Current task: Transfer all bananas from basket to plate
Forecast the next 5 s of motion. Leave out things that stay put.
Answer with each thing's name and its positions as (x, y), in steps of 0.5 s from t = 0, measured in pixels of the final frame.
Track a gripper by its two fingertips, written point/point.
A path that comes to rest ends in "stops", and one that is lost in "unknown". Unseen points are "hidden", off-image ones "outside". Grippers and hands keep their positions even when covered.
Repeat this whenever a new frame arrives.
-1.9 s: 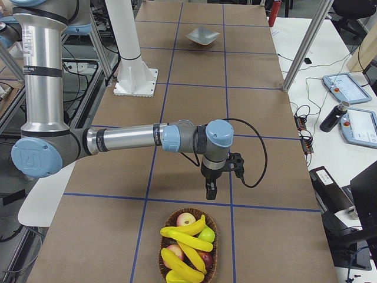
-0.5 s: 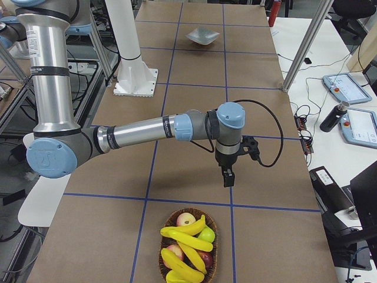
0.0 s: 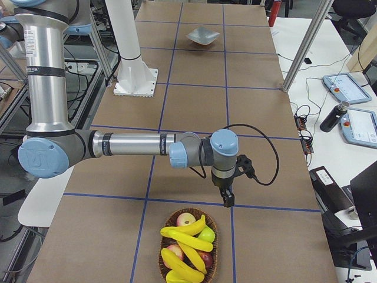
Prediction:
yellow banana: (190, 240) (190, 240) (190, 240) (190, 240) (190, 240) (194, 235) (201, 229) (219, 215) (232, 190) (237, 144) (239, 100)
robot's right gripper: (218, 185)/(226, 205) (206, 218)/(213, 241) (196, 229)/(198, 252) (195, 233)/(195, 256) (195, 233)/(196, 253) (198, 235)/(199, 245) (206, 226)/(208, 236) (221, 214)/(224, 224) (244, 188)/(247, 198) (251, 140)/(252, 147) (242, 96)/(241, 102)

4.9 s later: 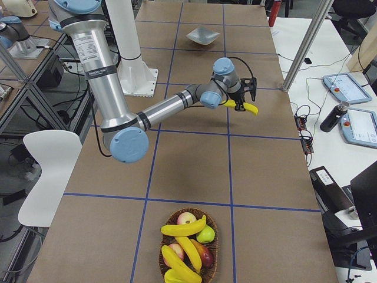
yellow banana: (240, 106) (231, 69) (224, 49) (219, 41) (216, 36) (215, 34) (212, 32) (207, 29) (203, 27) stops
robot's left gripper: outside (232, 7)/(228, 9) (225, 21)/(222, 21) (215, 29)/(211, 26) (210, 32)/(205, 29) (208, 33)/(205, 32) (208, 33)/(206, 32) (206, 33)/(204, 32) (199, 30)/(197, 30) (196, 27)/(194, 27) (199, 28)/(198, 28)
robot's right gripper: (244, 103)/(243, 110) (233, 68)/(232, 74) (226, 47)/(224, 52) (222, 40)/(219, 45) (218, 34)/(216, 39) (217, 32)/(215, 37) (216, 28)/(213, 38) (220, 38)/(217, 52) (230, 65)/(228, 78) (238, 86)/(237, 99) (240, 107)/(241, 122)

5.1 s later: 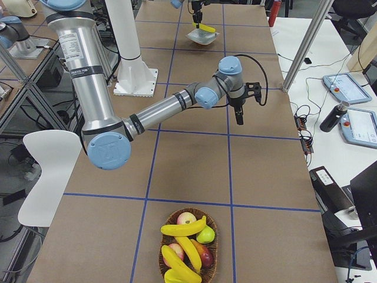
yellow banana: (204, 27) (207, 30) (205, 33) (203, 35) stops
robot's left gripper: (200, 28)/(198, 29) (203, 30)/(201, 31) (203, 30)/(200, 31) (204, 28)/(199, 30) (210, 21)/(205, 23) (214, 23)/(210, 25) stops
robot's right gripper: (240, 110)/(241, 125) (236, 125)/(240, 141) (236, 128)/(240, 144) (236, 130)/(240, 146) (225, 154)/(230, 171) (206, 190)/(213, 211) (199, 207)/(206, 229) (200, 203)/(207, 223) (199, 204)/(207, 224) (191, 212)/(199, 232) (188, 215)/(197, 235)

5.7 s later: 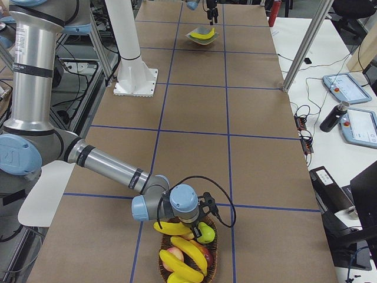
yellow banana: (176, 228) (185, 217) (193, 206) (204, 189) (221, 151) (225, 116) (221, 81) (217, 62) (211, 49) (210, 45) (209, 44)
robot's left gripper: (216, 24)/(212, 26) (217, 24)/(213, 26) (217, 24)/(213, 26) (217, 24)/(213, 26) (219, 24)/(214, 26) (225, 24)/(221, 25) (226, 26)/(223, 25) (219, 35)/(214, 33) (208, 43)/(202, 39) (202, 45)/(195, 41) (200, 45)/(193, 41)
robot's right gripper: (191, 220)/(196, 232) (197, 220)/(201, 229) (205, 212)/(209, 222) (221, 187)/(225, 196) (236, 151)/(238, 159) (236, 112)/(237, 119) (229, 78)/(229, 84) (221, 59)/(221, 65) (215, 47)/(215, 53) (213, 44)/(213, 50) (213, 43)/(213, 49)

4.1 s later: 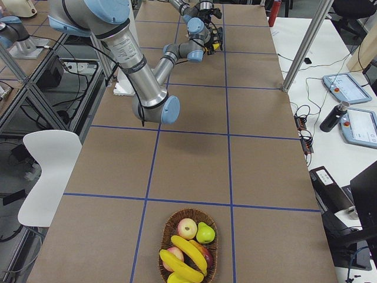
yellow banana: (210, 46) (210, 45) (209, 44) (209, 42) (206, 39) (204, 36) (203, 35) (204, 35) (205, 34) (204, 34) (202, 34)
robot's left gripper: (206, 43)/(199, 40) (201, 45)/(194, 41) (199, 45)/(193, 41) (196, 45)/(192, 42) (196, 45)/(192, 42) (196, 45)/(193, 43) (197, 39)/(195, 38) (198, 35)/(197, 36) (198, 34)/(197, 35) (200, 32)/(197, 34) (204, 25)/(202, 26)
robot's right gripper: (214, 46)/(214, 52) (213, 43)/(213, 50) (213, 43)/(213, 49) (213, 42)/(213, 49) (214, 39)/(215, 49) (220, 45)/(220, 59) (229, 68)/(230, 81) (235, 90)/(237, 103) (240, 101)/(243, 115) (240, 104)/(244, 118) (240, 115)/(244, 129)

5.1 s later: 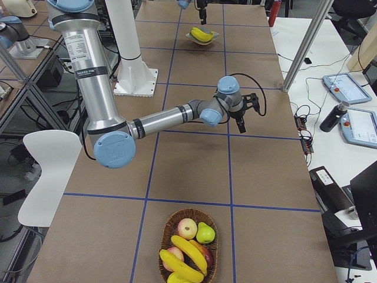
yellow banana: (180, 267) (180, 267) (180, 267) (180, 267) (180, 267) (180, 267) (180, 267) (180, 267) (180, 267) (185, 264) (193, 259)
robot's left gripper: (205, 25)/(203, 26) (210, 24)/(207, 25) (212, 25)/(209, 26) stops
robot's right gripper: (240, 117)/(244, 131) (229, 152)/(235, 168) (208, 203)/(215, 226) (179, 239)/(180, 266) (176, 246)/(169, 273) (181, 248)/(170, 273) (184, 248)/(172, 272) (185, 248)/(174, 272) (182, 252)/(172, 275) (182, 258)/(178, 269) (190, 252)/(186, 264)

